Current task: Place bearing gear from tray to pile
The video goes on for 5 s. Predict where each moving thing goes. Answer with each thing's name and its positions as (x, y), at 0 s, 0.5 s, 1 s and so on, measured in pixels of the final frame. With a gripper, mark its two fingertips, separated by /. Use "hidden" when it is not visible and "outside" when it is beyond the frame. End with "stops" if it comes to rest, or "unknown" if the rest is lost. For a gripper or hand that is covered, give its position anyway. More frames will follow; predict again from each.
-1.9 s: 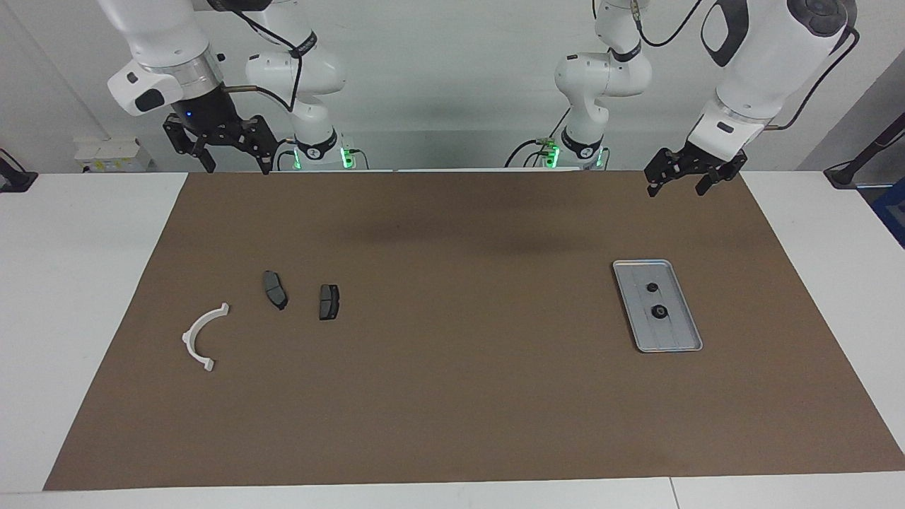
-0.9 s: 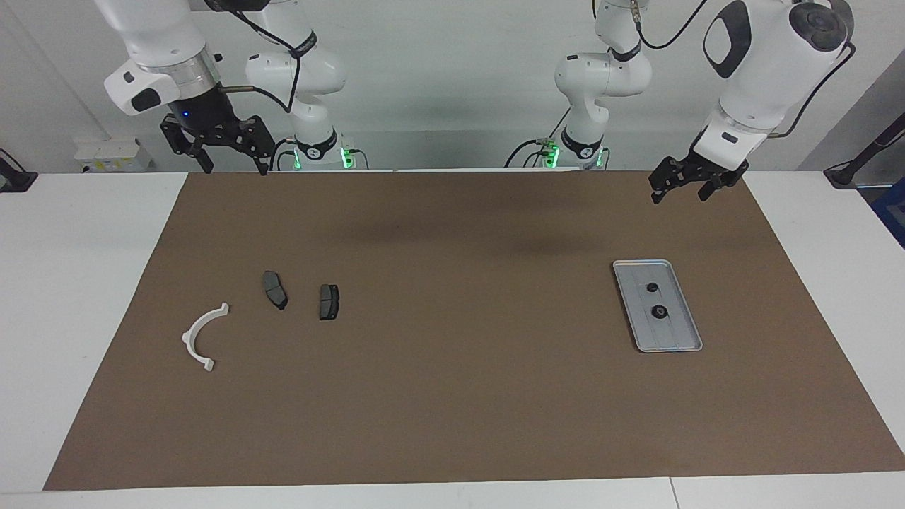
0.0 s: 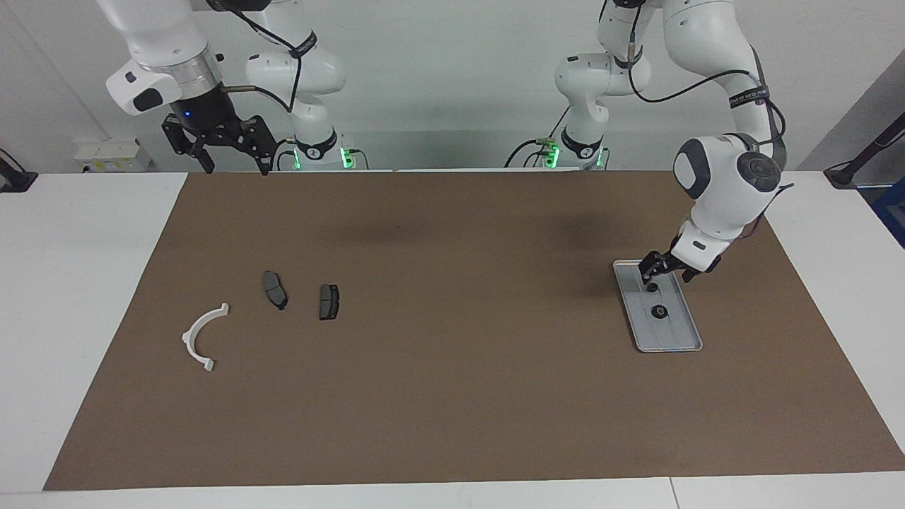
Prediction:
small black bearing gear: (652, 287) (652, 287) (652, 287) (652, 287) (652, 287) (652, 287) (652, 286) (564, 284) (477, 286) (479, 297) (479, 297)
robot's left gripper: (647, 284)/(684, 281) (645, 292)/(678, 290) (640, 290)/(672, 288) (636, 287)/(668, 286) (636, 287)/(665, 285) (641, 288)/(659, 287) (651, 288)/(660, 288) (525, 278)/(534, 275) (473, 293)/(481, 290) (474, 299)/(482, 296) (471, 300)/(493, 292)
robot's right gripper: (212, 170)/(264, 171) (211, 170)/(262, 171) (211, 165)/(263, 167) (213, 166)/(264, 167) (224, 205)/(273, 207) (250, 267)/(295, 268) (262, 287)/(306, 287) stops

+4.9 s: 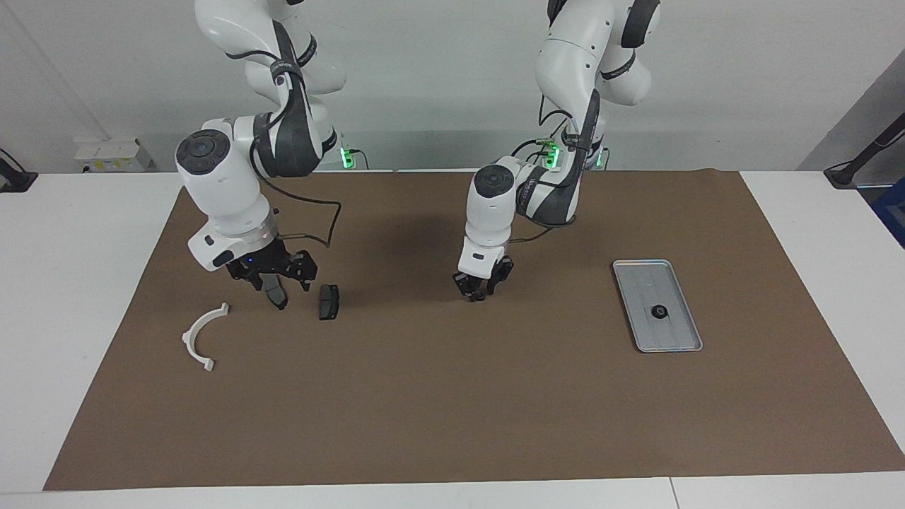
small black bearing gear: (479, 297) (479, 297) (479, 297) (479, 297) (479, 297) (479, 297) (479, 297) (477, 295) (433, 295) (346, 322) (266, 353)
larger black bearing gear: (659, 311) (659, 311) (659, 311) (659, 311) (659, 311) (659, 311) (659, 311) (659, 311) (679, 301) (591, 278) (492, 262)
robot's left gripper: (471, 300)/(488, 294) (548, 277)/(588, 266) (665, 278)/(706, 276) (650, 302)/(689, 302) (656, 309)/(693, 310) (651, 311)/(685, 311) (647, 313)/(680, 313) (652, 315)/(671, 315) (675, 305)/(689, 305) (593, 281)/(608, 278) (486, 266)/(499, 263)
robot's right gripper: (261, 287)/(305, 288) (323, 275)/(364, 283) (421, 259)/(456, 271) (453, 274)/(486, 290) (460, 288)/(493, 304) (458, 291)/(488, 305) (465, 291)/(486, 301) (472, 293)/(481, 297) (433, 293)/(443, 297) (301, 313)/(313, 313) (264, 354)/(276, 353)

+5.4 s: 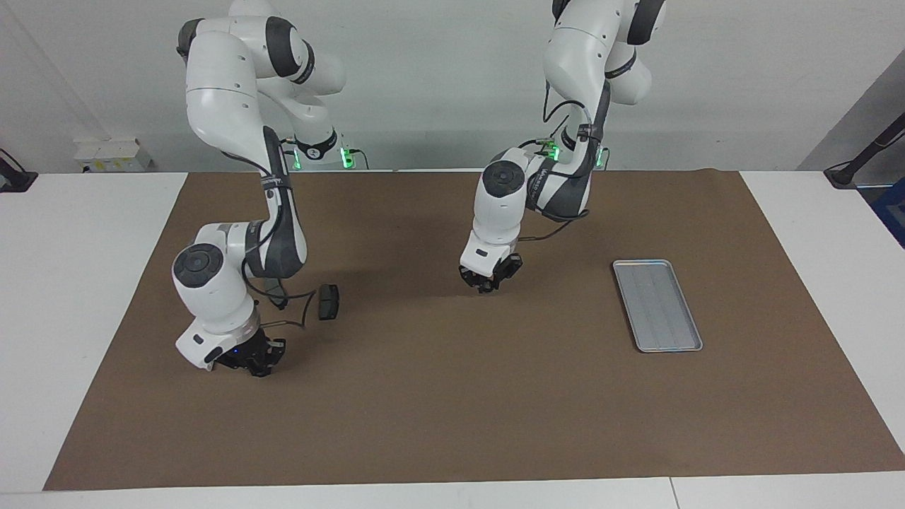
larger black bearing gear: (485, 287) (485, 289) (485, 290) (485, 290) (485, 290) (485, 290) (485, 290) (485, 290) (483, 290) (432, 304) (349, 335)
robot's left gripper: (480, 292)/(493, 289) (479, 295)/(492, 292) (477, 296)/(491, 292) (517, 260)/(558, 248) (707, 206)/(750, 195) (703, 191)/(748, 186) (699, 191)/(744, 187) (695, 189)/(740, 185) stops
robot's right gripper: (255, 372)/(266, 371) (250, 374)/(273, 371) (233, 348)/(280, 342) (266, 308)/(313, 307) (398, 269)/(437, 283) (459, 266)/(492, 283) (469, 277)/(501, 293) (467, 281)/(499, 297) (477, 288)/(489, 294) (447, 296)/(461, 302) (330, 334)/(347, 337)

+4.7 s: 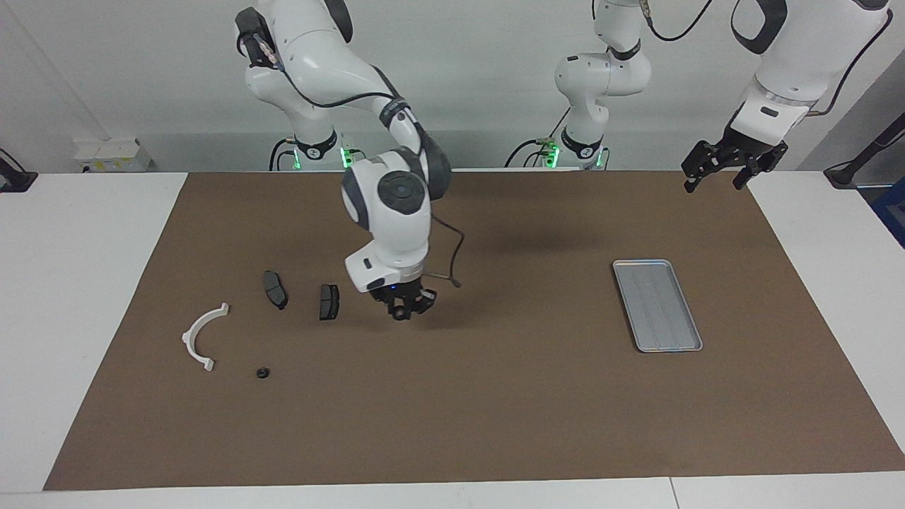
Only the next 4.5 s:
larger black bearing gear: (400, 314) (316, 349) (308, 364) (304, 370) stops
robot's right gripper: (394, 311)/(409, 316) (306, 351)/(322, 351) (294, 372)/(310, 372) (283, 369)/(321, 369) (273, 366)/(316, 366) (237, 306)/(284, 310) (230, 207)/(281, 210) (237, 179)/(289, 179) (229, 181)/(280, 180) (229, 181)/(281, 180)

